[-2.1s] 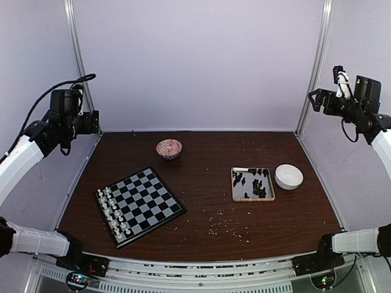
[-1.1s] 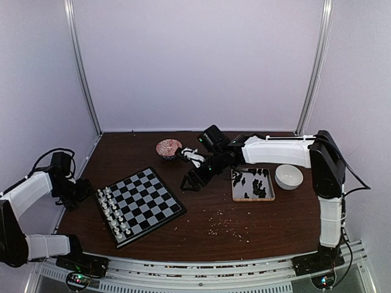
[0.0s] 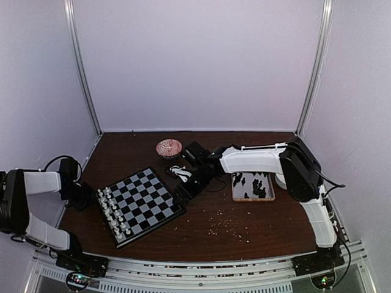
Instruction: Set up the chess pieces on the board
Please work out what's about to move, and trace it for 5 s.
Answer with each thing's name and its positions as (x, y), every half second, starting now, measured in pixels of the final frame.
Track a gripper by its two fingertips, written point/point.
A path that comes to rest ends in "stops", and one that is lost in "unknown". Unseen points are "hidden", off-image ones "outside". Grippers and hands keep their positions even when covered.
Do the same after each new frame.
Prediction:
chessboard with white pieces: (138, 205) (147, 203) (152, 203) (158, 204) (164, 204) (165, 204) (165, 203) (169, 203) (173, 203) (179, 203) (183, 203)
robot's left gripper: (93, 202)/(93, 202) (107, 192)/(107, 192) (129, 182)/(129, 182) (107, 162)/(107, 162) (107, 196)/(107, 196) (121, 231)/(121, 231) (128, 221)/(128, 221) (128, 218)/(128, 218) (132, 212)/(132, 212) (141, 203)/(141, 203) (152, 196)/(152, 196)
robot's right gripper: (174, 203)/(182, 197) (179, 211)/(186, 205) (197, 228)/(202, 220) (205, 205)/(212, 196) (189, 171)/(198, 166) (191, 183)/(200, 178) (196, 190)/(205, 186) (198, 212)/(206, 206) (203, 219)/(210, 212) (211, 213)/(218, 205) (214, 211)/(220, 203)

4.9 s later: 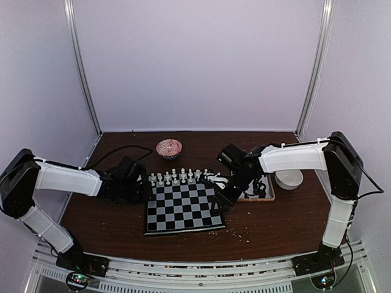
chessboard with white pieces: (183, 203) (183, 203) (184, 203) (190, 204) (194, 204) (195, 204) (191, 204) stops
robot's left gripper: (152, 196)/(152, 196) (141, 196)/(141, 196) (145, 203)/(145, 203) (152, 204)/(152, 204) (156, 212)/(156, 212) (152, 222)/(152, 222) (144, 195)/(147, 196) (130, 146)/(150, 151) (129, 142)/(147, 146) stops
robot's right gripper: (212, 212)/(219, 204) (220, 200)/(225, 193) (224, 211)/(227, 206) (230, 216)/(232, 211) (236, 215)/(239, 210) (233, 213)/(237, 207) (231, 196)/(236, 188) (254, 167)/(261, 160) (255, 179)/(260, 175) (255, 182)/(259, 178) (256, 183)/(258, 182)

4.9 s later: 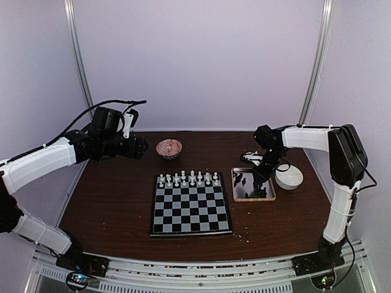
tall black chess piece: (256, 184) (258, 178) (250, 169) (222, 181) (194, 203) (191, 218) (195, 226) stops
robot's left gripper: (129, 142)/(147, 147) (129, 142)/(147, 147) (128, 143)/(146, 146) (119, 132)/(137, 134) (103, 127)/(122, 128) (99, 125)/(119, 127) (99, 128)/(118, 130) (99, 128)/(118, 130) (100, 128)/(119, 131) (100, 129)/(119, 131) (103, 130)/(121, 133)
robot's right gripper: (256, 183)/(258, 181) (258, 179)/(259, 177) (253, 167)/(255, 165) (223, 178)/(223, 176) (192, 201)/(192, 199) (190, 218)/(190, 215) (194, 226)/(194, 223) (194, 226)/(194, 223) (195, 226)/(195, 221) (195, 227)/(196, 218) (209, 197)/(210, 187)

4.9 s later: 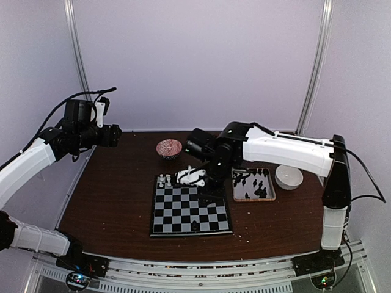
black pawn: (243, 181) (243, 181) (243, 181) (243, 181) (243, 181) (243, 181) (247, 172) (220, 193) (208, 210) (205, 215) (204, 217)
robot's right gripper: (203, 204)/(205, 194) (244, 169)/(248, 164) (243, 181)/(246, 177) (243, 181)/(245, 178) (243, 179)/(244, 178) (243, 181)/(245, 179) (246, 173)/(247, 172) (217, 192)/(217, 190) (208, 212)/(208, 210) (203, 214)/(203, 212) (203, 217)/(203, 216)

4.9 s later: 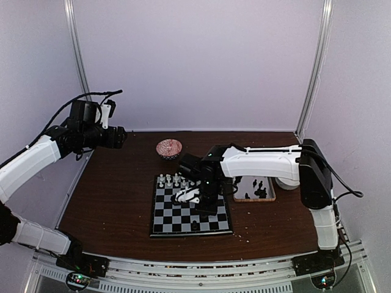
robot's left gripper: (109, 133)/(126, 136) (109, 133)/(126, 136) (116, 134)/(131, 137) (166, 147)/(173, 157) (175, 165)/(180, 174) stops
robot's right gripper: (203, 216)/(203, 215) (203, 219)/(203, 216) (208, 202)/(209, 196) (248, 173)/(251, 169) (257, 179)/(260, 175) (254, 179)/(257, 175) (254, 181)/(257, 178) (252, 182)/(255, 180) (253, 182)/(255, 180) (253, 184)/(254, 182) (254, 189)/(255, 187)

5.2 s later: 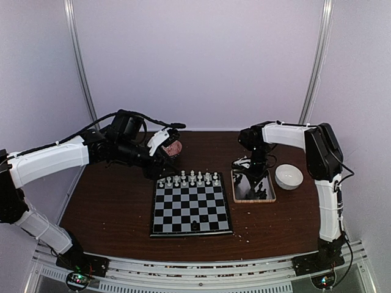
black pawn: (253, 186) (231, 187) (214, 212) (214, 217) stops
robot's left gripper: (173, 163)/(178, 173) (172, 163)/(177, 173) (168, 157)/(174, 168) stops
robot's right gripper: (253, 187)/(254, 186) (230, 187)/(231, 186) (216, 211)/(217, 210) (214, 218)/(215, 217) (214, 217)/(214, 216) (214, 217)/(215, 211) (243, 187)/(245, 184) (260, 183)/(263, 179) stops

